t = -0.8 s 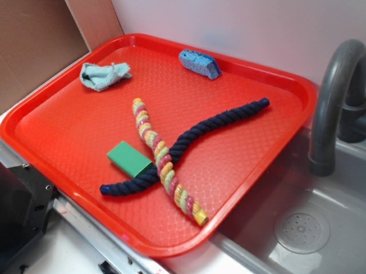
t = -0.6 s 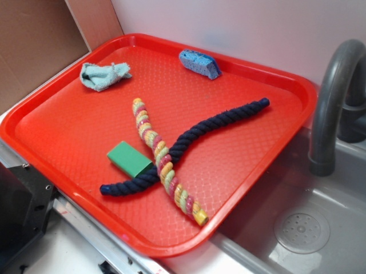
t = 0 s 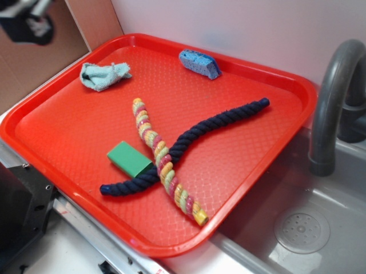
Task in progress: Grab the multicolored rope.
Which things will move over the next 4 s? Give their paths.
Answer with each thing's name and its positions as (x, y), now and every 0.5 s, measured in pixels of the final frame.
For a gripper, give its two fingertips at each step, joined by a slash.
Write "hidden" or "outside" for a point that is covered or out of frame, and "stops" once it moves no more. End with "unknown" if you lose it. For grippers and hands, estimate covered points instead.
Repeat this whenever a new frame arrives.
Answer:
multicolored twisted rope: (164, 162) (164, 162) (164, 162) (163, 163) (163, 164) (168, 162) (166, 154) (133, 77) (112, 23)
robot's right gripper: outside/(37, 39) (80, 94)/(140, 77) (142, 163)/(203, 146) (147, 207)/(206, 193) (151, 219)/(208, 206) (170, 213)/(212, 203) (172, 200)/(196, 195) (133, 95)/(155, 93) (61, 3)/(81, 1)

